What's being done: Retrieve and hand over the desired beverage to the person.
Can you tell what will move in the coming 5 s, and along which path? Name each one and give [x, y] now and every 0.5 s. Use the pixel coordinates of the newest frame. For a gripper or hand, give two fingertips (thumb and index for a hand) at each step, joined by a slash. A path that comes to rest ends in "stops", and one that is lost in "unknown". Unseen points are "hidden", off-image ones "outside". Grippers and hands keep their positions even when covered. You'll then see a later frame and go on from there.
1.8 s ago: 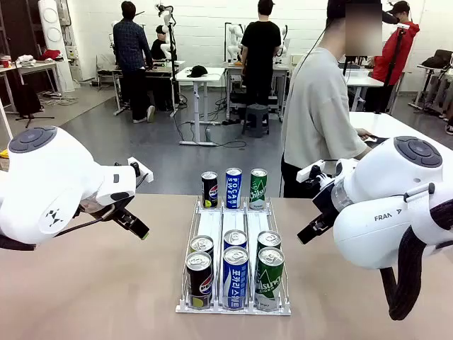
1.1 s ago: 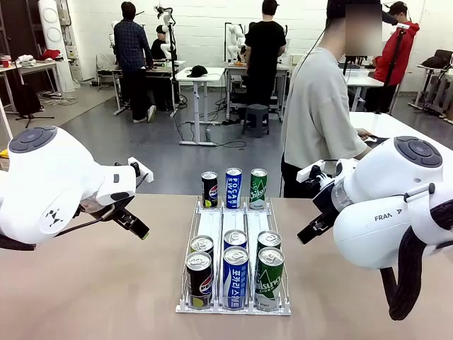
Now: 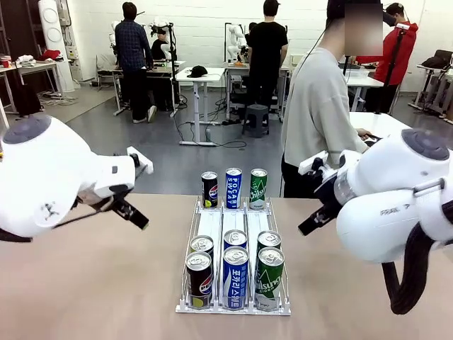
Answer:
black serving tray: [393, 154] [393, 154] [393, 154] [393, 154] [393, 154] [384, 142] [369, 137] [337, 139] [293, 138] [245, 133] [235, 135]
hand on the left: [406, 163]/[416, 169] [409, 163]/[418, 169] [411, 163]/[419, 169] [410, 162]/[418, 168] [400, 161]/[404, 168] [391, 149]/[393, 154] [356, 142]/[357, 149] [303, 135]/[301, 142] [246, 126]/[243, 133] [204, 118]/[200, 127] [192, 120]/[188, 130]
hand on the right: [367, 135]/[373, 135] [367, 135]/[372, 135] [366, 135]/[372, 135] [365, 135]/[372, 135] [359, 135]/[365, 137] [351, 125]/[357, 127] [355, 120]/[361, 124] [348, 128]/[354, 133] [325, 132]/[331, 140] [290, 128]/[294, 137] [287, 130]/[290, 140]
robot's left gripper: [144, 229]/[122, 212] [121, 165]/[95, 144] [112, 140]/[84, 118] [103, 148]/[82, 132] [3, 122]/[6, 124] outside stops
robot's right gripper: [325, 217]/[301, 233] [376, 159]/[344, 177] [401, 141]/[366, 161] [406, 151]/[377, 164] outside/[450, 162] outside outside stops

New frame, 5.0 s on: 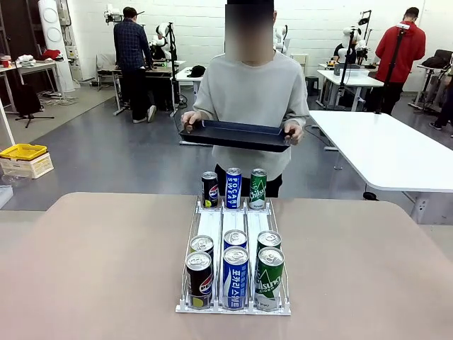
green Chilsung Cider can: [258, 189] [258, 189] [258, 189] [258, 189] [258, 189] [258, 189] [258, 189] [258, 189] [258, 164] [262, 121] [261, 112]
hand on the left: [192, 120]/[188, 130] [184, 123]/[182, 133] [179, 125]/[177, 134] [175, 125]/[173, 135] [179, 125]/[178, 135] [184, 125]/[182, 134] stops
hand on the right: [287, 130]/[290, 140] [285, 129]/[288, 140] [282, 128]/[285, 140] [279, 127]/[282, 139] [283, 127]/[287, 137] [288, 126]/[292, 135] [263, 151]/[281, 163] [250, 167]/[271, 178] [251, 145]/[270, 151] [254, 98]/[276, 104] [252, 88]/[275, 93]

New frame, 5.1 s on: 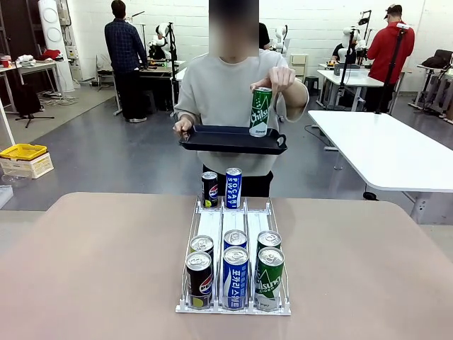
green Chilsung Cider can: [260, 112] [261, 118] [260, 141] [259, 165] [258, 189] stops
hand on the right: [251, 88]/[274, 93] [253, 93]/[275, 99] [252, 116]/[274, 123] [250, 140]/[273, 147] [249, 164]/[272, 171] [261, 151]/[275, 160] [272, 139]/[278, 149] outside outside outside outside
robot's right gripper: outside outside [391, 167]/[358, 166] [336, 199]/[292, 199] [320, 200]/[277, 199] [320, 200]/[277, 198] [312, 229]/[268, 225] [301, 251]/[255, 247] [295, 257]/[251, 251] [294, 262]/[250, 257] [297, 262]/[254, 255]

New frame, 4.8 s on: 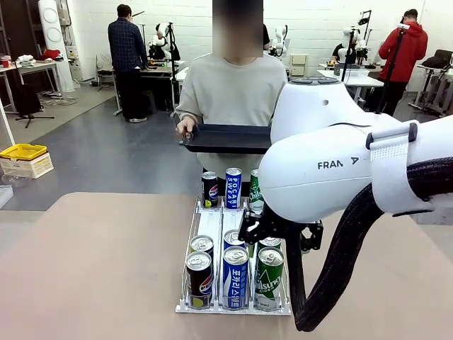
black serving tray: [236, 140] [236, 140] [236, 140] [236, 140] [236, 140] [236, 138] [235, 136] [234, 134] [235, 144] [236, 157] [237, 167]
green Chilsung Cider can: [269, 278] [269, 278] [269, 278] [270, 278] [270, 278] [273, 230] [277, 169] [281, 108] [277, 102] [272, 110] [268, 116]
green Chilsung Cider can: [268, 260] [268, 260] [268, 260] [268, 260] [268, 260] [268, 265] [269, 271] [270, 277] stops
hand on the left: [189, 128]/[185, 137] [190, 129]/[186, 137] [190, 129]/[186, 137] [189, 128]/[186, 137] [189, 128]/[186, 137] [187, 126]/[184, 135] [184, 123]/[182, 133] [181, 120]/[180, 131] [176, 128]/[176, 140] [170, 139]/[171, 151] [165, 148]/[168, 161]
hand on the right: outside outside outside outside outside outside outside [285, 123]/[287, 132] [291, 132]/[293, 143] [300, 142]/[301, 156] [307, 151]/[306, 166]
robot's right gripper: [295, 261]/[252, 255] [298, 263]/[256, 257] [298, 269]/[255, 263] [278, 271]/[269, 270] [273, 268]/[272, 268] [285, 267]/[259, 266] [316, 186]/[279, 187] [306, 79]/[269, 77] [289, 95]/[258, 92] [285, 99]/[255, 97] [286, 98]/[255, 96]

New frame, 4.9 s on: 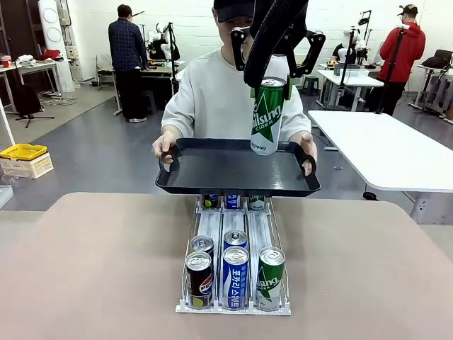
green Chilsung Cider can: [268, 116] [268, 116] [268, 116] [268, 119] [268, 128] [267, 133] [267, 138] [266, 141] [266, 143] [266, 146] [265, 154]
robot's right gripper: [285, 98]/[255, 96] [286, 98]/[256, 96] [285, 98]/[255, 96] [285, 102]/[256, 99] [282, 112]/[257, 110] [280, 119]/[257, 117] [282, 124]/[260, 122] [278, 127]/[255, 125] [278, 129]/[256, 127] [278, 133]/[257, 131] [283, 130]/[252, 127]

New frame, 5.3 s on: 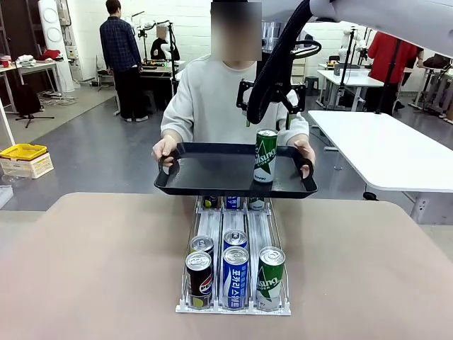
black serving tray: [236, 170] [235, 163] [236, 140] [237, 136] [237, 140] [237, 144] stops
green Chilsung Cider can: [265, 156] [264, 148] [262, 125] [259, 122] [258, 128] [257, 132] stops
black Pepsi can: [210, 190] [210, 190] [210, 190] [210, 190] [210, 190] [210, 190] [210, 190] [210, 190] [210, 190] [210, 184] [211, 153]
hand on the left: [166, 152]/[168, 162] [167, 147]/[169, 156] [171, 127]/[173, 137] [180, 125]/[183, 134] [185, 129]/[187, 137] [186, 131]/[186, 140] [195, 142]/[189, 150] [210, 160]/[194, 168] [219, 174]/[199, 179] [220, 168]/[200, 173] [220, 137]/[199, 144]
hand on the right: [304, 153]/[304, 169] [303, 147]/[302, 160] [300, 130]/[298, 140] [293, 127]/[291, 136] [289, 132]/[287, 140] [288, 136]/[286, 145] stops
robot's right gripper: [286, 128]/[250, 125] [286, 124]/[249, 121] [331, 58]/[286, 53] [379, 119]/[344, 110] [372, 142]/[337, 135] [374, 140]/[339, 133] [374, 140]/[339, 133] [374, 140]/[339, 133] outside/[432, 142] outside outside

